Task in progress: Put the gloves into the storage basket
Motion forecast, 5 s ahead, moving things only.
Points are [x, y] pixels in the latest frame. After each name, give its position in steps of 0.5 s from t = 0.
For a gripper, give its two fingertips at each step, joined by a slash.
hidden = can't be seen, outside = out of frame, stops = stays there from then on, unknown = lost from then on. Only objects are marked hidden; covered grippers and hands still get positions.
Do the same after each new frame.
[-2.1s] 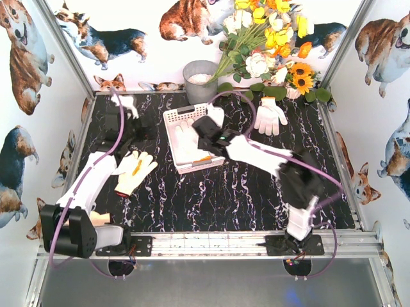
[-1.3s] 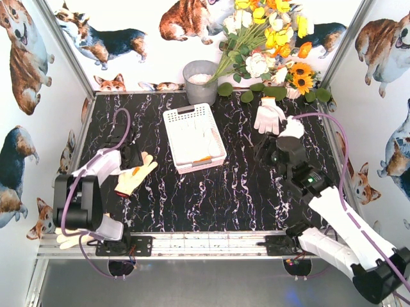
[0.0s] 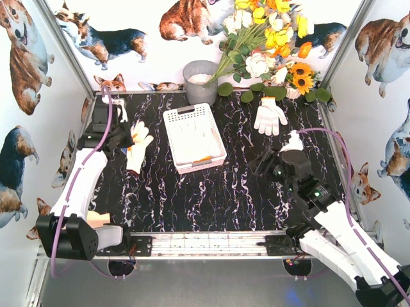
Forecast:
white glove with blue palm and yellow cuff: [124, 142] [119, 157] [131, 165] [135, 167] [148, 173] [173, 184] [198, 194] [217, 196] [223, 201] [222, 205] [222, 205]
cream glove with red cuff: [137, 147] [131, 160] [147, 170] [152, 175] stops
left gripper: [131, 145]/[134, 143] [129, 154]/[133, 152] [139, 165]/[147, 164] [147, 173]/[153, 172] [158, 179]/[162, 177] [172, 184]/[176, 182] [186, 188]/[190, 187] [204, 199]/[208, 195] [205, 196]/[211, 187] [203, 197]/[207, 187] [208, 207]/[214, 204]
right gripper: [254, 176]/[249, 163] [247, 177]/[240, 164] [248, 179]/[240, 167] [249, 180]/[239, 168] [247, 180]/[238, 168] [245, 180]/[235, 168] [244, 180]/[233, 168] [246, 179]/[237, 168] [246, 184]/[237, 174] [245, 199]/[237, 194] [242, 209]/[234, 208]

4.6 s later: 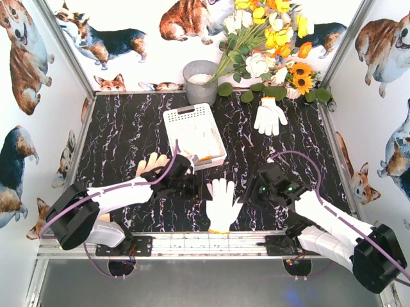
white glove with blue palm and yellow cuff: [270, 117] [270, 117] [270, 117] [270, 117] [270, 117] [270, 117] [270, 117] [269, 117] [268, 120] [267, 135] [265, 161]
left gripper: [205, 201]/[208, 192] [209, 208]/[216, 208] [207, 206]/[212, 205] [204, 200]/[210, 199] [204, 184]/[213, 178] [147, 142]/[144, 129] [136, 142]/[134, 128] [132, 143]/[131, 129] [131, 143]/[130, 129] [131, 143]/[130, 130] [134, 145]/[132, 132]
right gripper: [245, 204]/[237, 201] [241, 210]/[233, 210] [237, 207]/[232, 206] [234, 200]/[228, 199] [251, 178]/[247, 171] [269, 141]/[261, 136] [272, 133]/[263, 130] [273, 130]/[266, 128] [273, 131]/[269, 129] [275, 141]/[272, 139] [272, 160]/[269, 157]

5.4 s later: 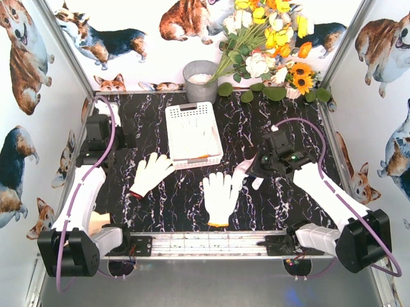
white glove with blue palm and yellow cuff: [248, 172] [235, 171] [226, 172] [224, 175] [226, 188] [227, 203] [222, 198] [218, 192] stops
left gripper: [136, 146]/[135, 134] [159, 158]/[159, 144] [191, 188]/[196, 175] [209, 193]/[222, 182] [220, 189]/[224, 187] [222, 205]/[225, 203] [210, 206]/[217, 202] [198, 207]/[209, 200] [198, 213]/[207, 208] [201, 219]/[209, 215] [206, 220]/[210, 217]
right gripper: [248, 175]/[245, 173] [241, 163]/[238, 161] [232, 160]/[229, 157] [230, 162]/[228, 160] [235, 172]/[233, 169] [236, 185]/[233, 182] [236, 180]/[229, 175] [236, 175]/[226, 168] [236, 192]/[227, 186] [232, 207]/[224, 204] [226, 211]/[220, 209]

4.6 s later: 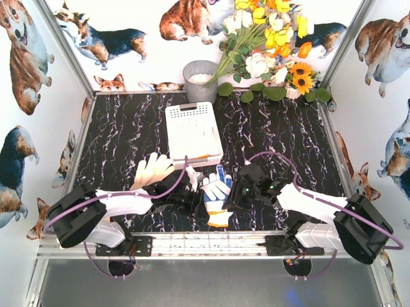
white glove with blue palm and yellow cuff: [217, 191] [217, 191] [217, 190] [220, 188] [221, 181] [219, 160] [218, 177] [218, 184] [218, 191] [218, 195] [218, 198]
left gripper: [202, 220]/[209, 216] [207, 219]/[210, 217] [207, 214]/[210, 212] [208, 198]/[211, 195] [209, 180]/[212, 178] [212, 160]/[214, 158] [206, 189]/[209, 187] [204, 206]/[207, 204] [206, 215]/[209, 213] [206, 221]/[209, 219] [204, 225]/[209, 222]
right gripper: [231, 210]/[222, 208] [225, 212]/[220, 210] [225, 210]/[221, 208] [228, 196]/[225, 194] [231, 181]/[229, 178] [232, 160]/[229, 157] [229, 185]/[225, 183] [227, 203]/[224, 201] [228, 213]/[225, 211] [228, 219]/[225, 217] [231, 223]/[225, 222]

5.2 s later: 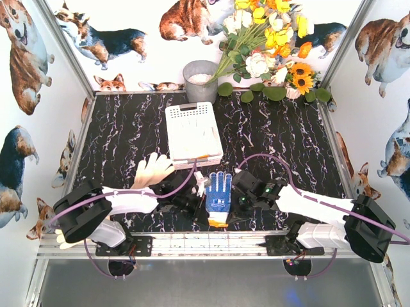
left gripper: [203, 225]/[209, 223] [203, 223]/[211, 221] [203, 219]/[213, 217] [207, 212]/[215, 211] [210, 204]/[217, 205] [211, 202]/[217, 203] [211, 202]/[217, 203] [208, 203]/[217, 202] [204, 203]/[216, 199] [200, 203]/[215, 196] [201, 203]/[217, 194]
right gripper: [232, 223]/[225, 223] [235, 219]/[226, 219] [237, 215]/[227, 215] [236, 209]/[226, 208] [235, 204]/[226, 201] [235, 207]/[226, 205] [233, 212]/[222, 209] [233, 214]/[221, 212] [231, 211]/[219, 209] [230, 207]/[216, 203] [228, 206]/[215, 200]

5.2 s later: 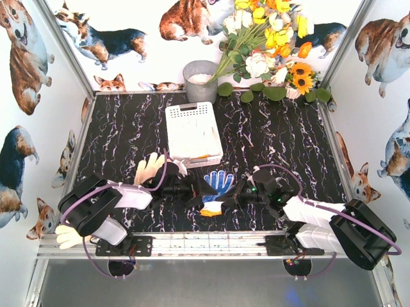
white glove with blue palm and yellow cuff: [216, 194] [217, 193] [217, 193] [218, 193] [219, 193] [219, 193] [219, 194] [217, 194] [208, 171] [197, 138] [193, 125]
white glove with blue palm and yellow cuff: [217, 193] [217, 192] [218, 192] [219, 192] [219, 192] [220, 192] [219, 193] [217, 193] [208, 169] [197, 136] [193, 123]
left gripper: [202, 203]/[218, 193] [203, 204]/[220, 193] [204, 203]/[220, 194] [204, 203]/[222, 193] [205, 202]/[224, 191] [205, 201]/[223, 189] [207, 198]/[220, 186] [210, 191]/[217, 185] [204, 164]/[208, 161] [192, 134]/[195, 130] [186, 120]/[189, 117]
right gripper: [227, 205]/[215, 200] [226, 204]/[215, 197] [226, 203]/[216, 197] [226, 202]/[216, 196] [226, 202]/[217, 196] [226, 202]/[217, 196] [226, 202]/[218, 197] [223, 199]/[218, 196] [213, 171]/[210, 169] [201, 136]/[198, 133] [195, 121]/[191, 118]

